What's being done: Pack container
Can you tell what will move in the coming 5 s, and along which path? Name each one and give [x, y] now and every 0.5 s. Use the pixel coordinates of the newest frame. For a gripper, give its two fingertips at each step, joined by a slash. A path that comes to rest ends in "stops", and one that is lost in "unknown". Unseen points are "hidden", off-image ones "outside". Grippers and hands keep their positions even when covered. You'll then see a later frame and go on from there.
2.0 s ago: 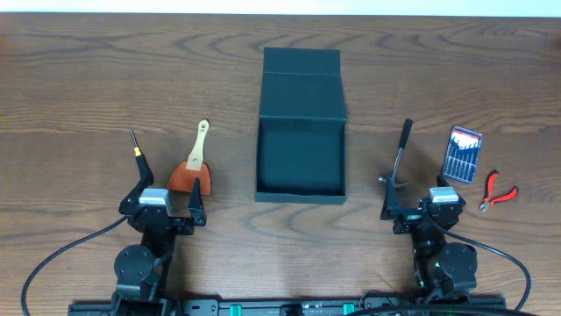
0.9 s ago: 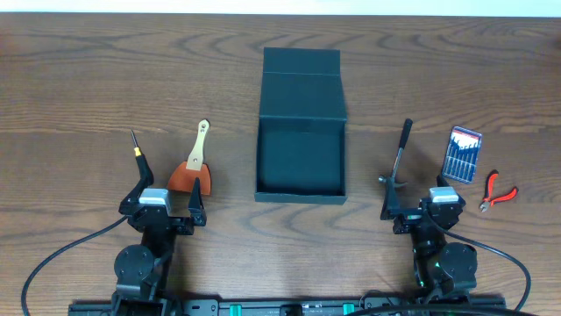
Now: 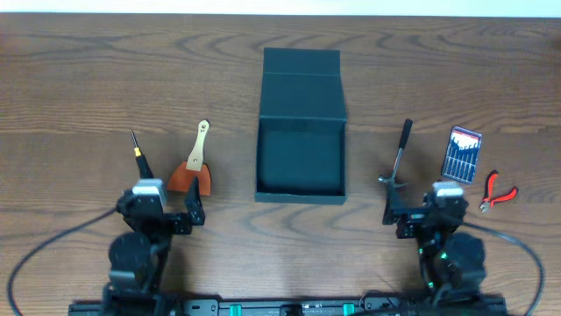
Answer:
robot's left gripper: [148, 177]/[195, 178] [144, 164]/[194, 163] [154, 168]/[202, 168] stops
robot's right gripper: [391, 183]/[438, 180] [409, 176]/[462, 178] [393, 140]/[440, 148] [394, 171]/[438, 168] [389, 178]/[429, 170] [382, 191]/[420, 182] [384, 189]/[420, 179] [385, 189]/[420, 179] [382, 174]/[411, 165] [369, 172]/[396, 161] [371, 171]/[392, 162]

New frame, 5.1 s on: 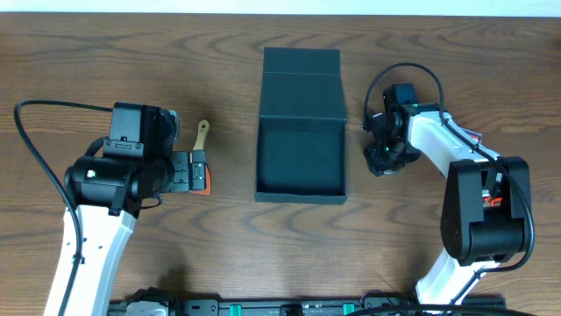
small black-handled hammer: [397, 144] hidden hidden hidden hidden hidden hidden hidden hidden [395, 121] [398, 115]
robot's right gripper: [371, 170]/[391, 162] [374, 169]/[389, 163] [374, 169]/[388, 163] [374, 168]/[388, 162] [375, 167]/[388, 161] [374, 165]/[388, 159] [373, 161]/[387, 156] [373, 159]/[387, 154] [375, 159]/[388, 154] [377, 159]/[391, 154] [383, 151]/[397, 146]

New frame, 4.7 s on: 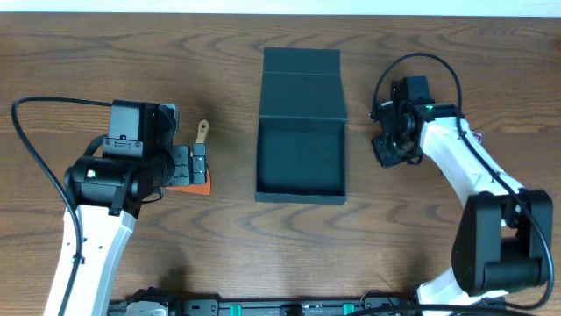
small black-handled hammer: [396, 119] [399, 113] [383, 114] [339, 124] [314, 133] [307, 143] [306, 148] [305, 154] [303, 162] [301, 166] [301, 166]
robot's right gripper: [379, 158]/[393, 153] [383, 148]/[398, 143] [363, 158]/[377, 151] [333, 170]/[343, 157] [325, 173]/[333, 159] [325, 183]/[331, 168] [325, 189]/[330, 175] [324, 189]/[329, 175] [323, 193]/[331, 172] [318, 180]/[326, 162] [383, 107]/[432, 107]

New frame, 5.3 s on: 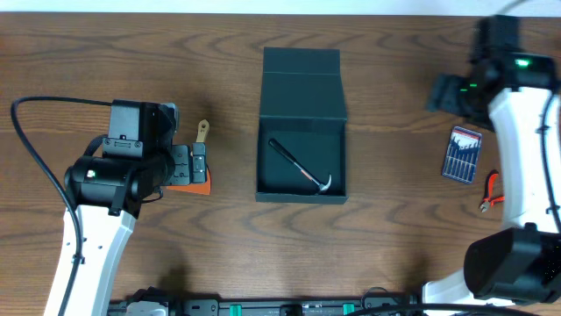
blue precision screwdriver set case: [462, 154] [462, 154] [462, 154] [462, 154] [460, 155] [455, 153] [437, 135] [418, 118] [321, 136] [302, 146] [305, 153]
robot's left gripper: [155, 158]/[203, 159] [155, 158]/[203, 159] [155, 154]/[203, 155] [155, 153]/[203, 154] [155, 153]/[203, 154] [155, 153]/[203, 154] [155, 153]/[203, 154] [149, 161]/[198, 160] [120, 169]/[169, 159] [102, 174]/[151, 159] [102, 174]/[151, 158]
robot's right gripper: [440, 104]/[488, 121] [474, 133]/[515, 155] [450, 142]/[490, 157] [444, 147]/[482, 160] [443, 148]/[472, 159] [444, 150]/[471, 160] [442, 155]/[469, 164] [402, 118]/[433, 114] [305, 145]/[323, 117] [295, 156]/[306, 129] [300, 166]/[308, 141]

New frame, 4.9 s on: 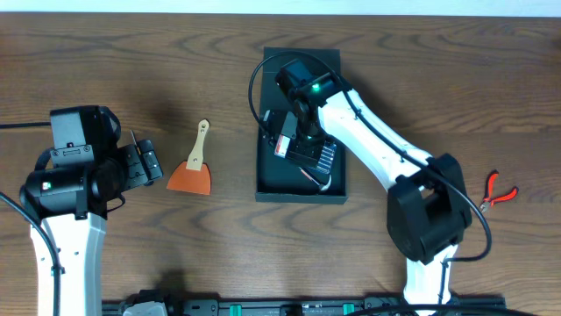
robot's right gripper: [299, 165]/[308, 139] [300, 168]/[308, 143] [301, 167]/[309, 142] [302, 171]/[314, 136] [298, 144]/[321, 111] [494, 90]/[544, 118] [494, 154]/[526, 189] [481, 165]/[514, 194] [477, 168]/[509, 194] [473, 166]/[508, 188] [465, 168]/[498, 186]

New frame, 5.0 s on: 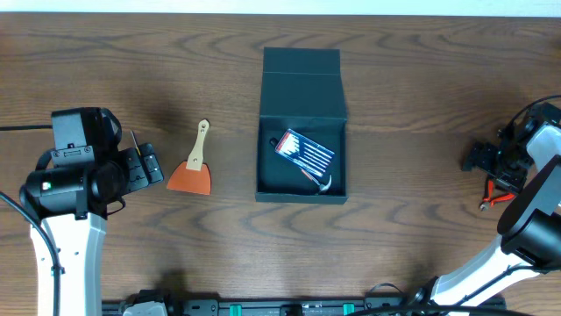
red-handled pliers: [496, 192] [495, 192] [492, 191] [490, 191] [485, 192] [480, 192] [457, 147] [362, 105] [326, 120] [314, 142] [313, 146]
robot's left gripper: [103, 179]/[152, 163] [103, 179]/[152, 163] [103, 179]/[152, 163] [103, 179]/[152, 163] [103, 179]/[152, 163] [103, 179]/[152, 163] [103, 180]/[152, 165] [96, 186]/[145, 168] [79, 198]/[128, 174] stops
robot's right gripper: [465, 168]/[498, 186] [472, 172]/[491, 182] [477, 175]/[486, 179] [479, 175]/[484, 178] [481, 176]/[482, 177] [470, 176]/[472, 177] [438, 133]/[440, 133] [332, 99]/[334, 98] [294, 124]/[295, 122] [291, 148]/[291, 147] [292, 155]/[292, 154]

